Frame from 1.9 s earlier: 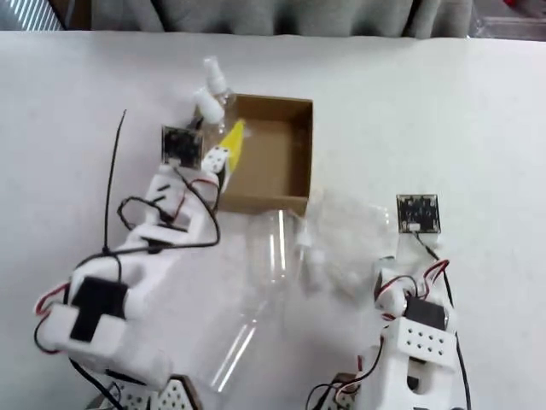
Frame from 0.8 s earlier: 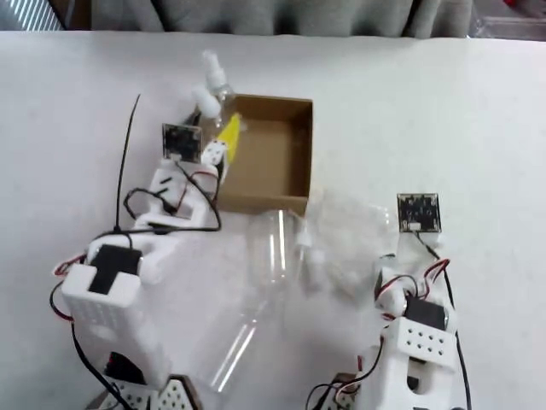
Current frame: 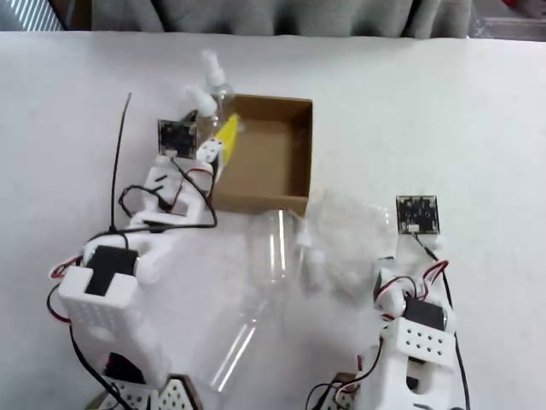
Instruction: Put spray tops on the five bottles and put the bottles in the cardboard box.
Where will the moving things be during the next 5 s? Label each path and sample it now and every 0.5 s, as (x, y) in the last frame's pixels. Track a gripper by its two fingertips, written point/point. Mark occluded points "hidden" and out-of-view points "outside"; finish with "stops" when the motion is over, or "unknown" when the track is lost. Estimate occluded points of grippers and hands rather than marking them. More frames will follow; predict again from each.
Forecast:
clear bottle with white spray top: (212, 123) (212, 123) (212, 136) stops
left gripper: (195, 109)/(236, 114) (195, 109)/(237, 114) (197, 114)/(258, 134) (190, 128)/(252, 142) (172, 173)/(209, 178) (154, 239)/(188, 249) (183, 303)/(213, 325) (218, 319)/(273, 353) (220, 326)/(276, 363) (220, 325)/(276, 353) (219, 328)/(267, 353)

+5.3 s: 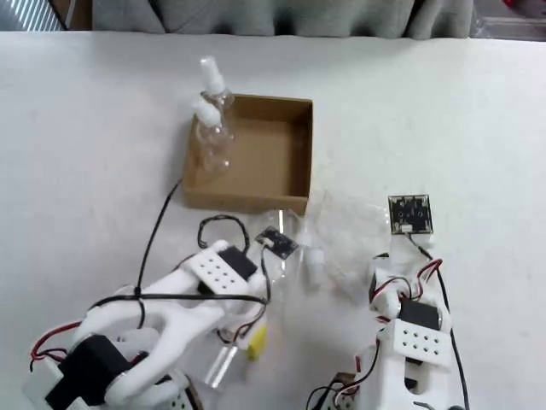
clear plastic bottle: (228, 343) (203, 300) (189, 282) (177, 267) (174, 266) (176, 267) (177, 268) (176, 268) (167, 266) (160, 266) (158, 266)
left gripper: (218, 334)/(254, 359) (195, 290)/(229, 309) (177, 271)/(219, 284) (161, 253)/(211, 260) (154, 241)/(213, 243) (158, 242)/(218, 247) (161, 247)/(220, 253) (162, 252)/(213, 260) (153, 251)/(200, 257) (145, 252)/(191, 255) (142, 253)/(189, 256)

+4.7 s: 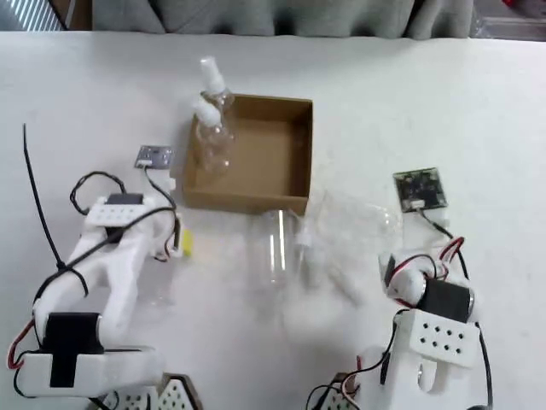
white spray top with tube: (333, 271) (333, 271) (333, 271) (333, 271) (333, 271) (378, 279) (434, 288) (442, 294) (442, 299) (444, 299) (446, 293)
right gripper: (404, 275)/(416, 273) (369, 285)/(389, 270) (352, 293)/(377, 270) (346, 296)/(372, 272) (343, 296)/(358, 283) (389, 303)/(400, 293) (446, 312)/(456, 302) (455, 317)/(465, 307) (463, 320)/(472, 311) (475, 318)/(485, 311) (477, 309)/(487, 303)

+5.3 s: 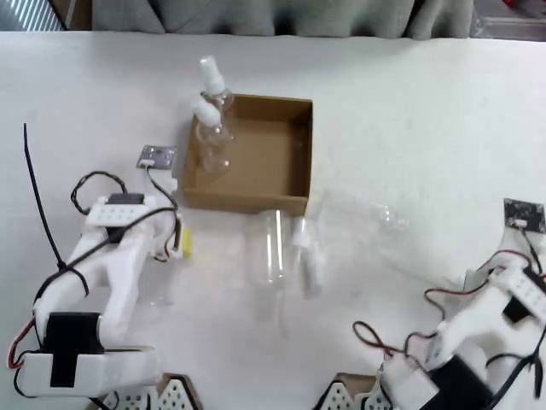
white spray top with tube: (448, 287) (456, 300) (438, 316) (388, 330) (358, 322) (358, 310) (361, 309) (343, 309) (346, 309) (409, 288) (429, 279)
right gripper: (480, 302)/(491, 297) (482, 317)/(493, 312) (459, 335)/(470, 328) (406, 351)/(416, 342) (373, 345)/(383, 335) (371, 333)/(381, 324) (373, 332)/(383, 322) (355, 332)/(365, 322) (358, 332)/(369, 323) (421, 311)/(432, 303) (437, 302)/(449, 296)

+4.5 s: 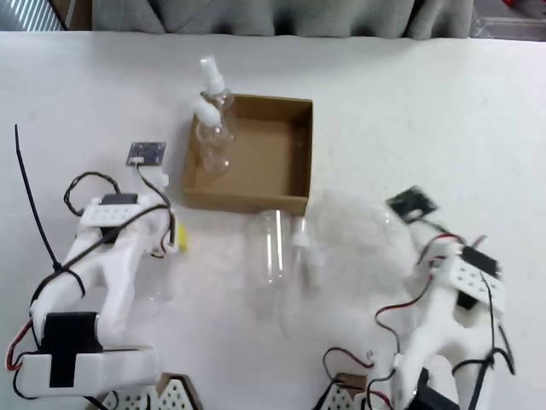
white spray top with tube: (409, 288) (429, 279) (449, 270) (463, 271) (454, 291) (451, 293) (449, 294) (452, 296) (466, 282) (476, 278) (486, 283)
right gripper: (421, 311)/(432, 303) (437, 302)/(449, 296) (454, 293)/(466, 289) (465, 293)/(478, 290) (453, 313)/(466, 310) (449, 315)/(462, 312) (456, 316)/(467, 309) (464, 317)/(475, 308) (487, 307)/(498, 298) (509, 306)/(518, 296) (521, 305)/(529, 295)

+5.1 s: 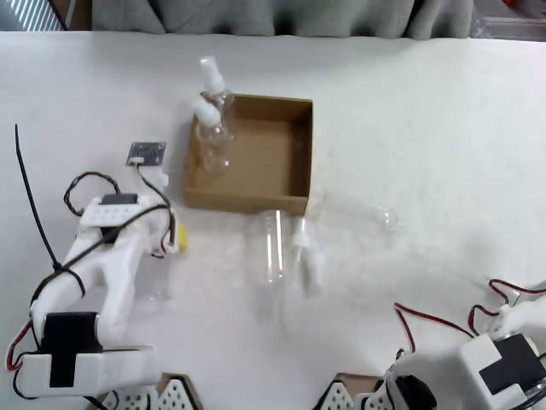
white spray top with tube: (488, 284) (486, 277) (493, 261) (473, 243) (471, 249) (469, 255) (453, 241) (439, 231) (432, 234) (418, 230) (417, 230)
right gripper: (524, 305)/(531, 294) (523, 294)/(530, 283) (529, 268)/(535, 256) (508, 246)/(514, 235) (505, 250)/(512, 239) (503, 255)/(510, 243) (484, 246)/(492, 235) (468, 242)/(477, 231) (460, 246)/(470, 236) (446, 243)/(455, 233) (445, 245)/(455, 234)

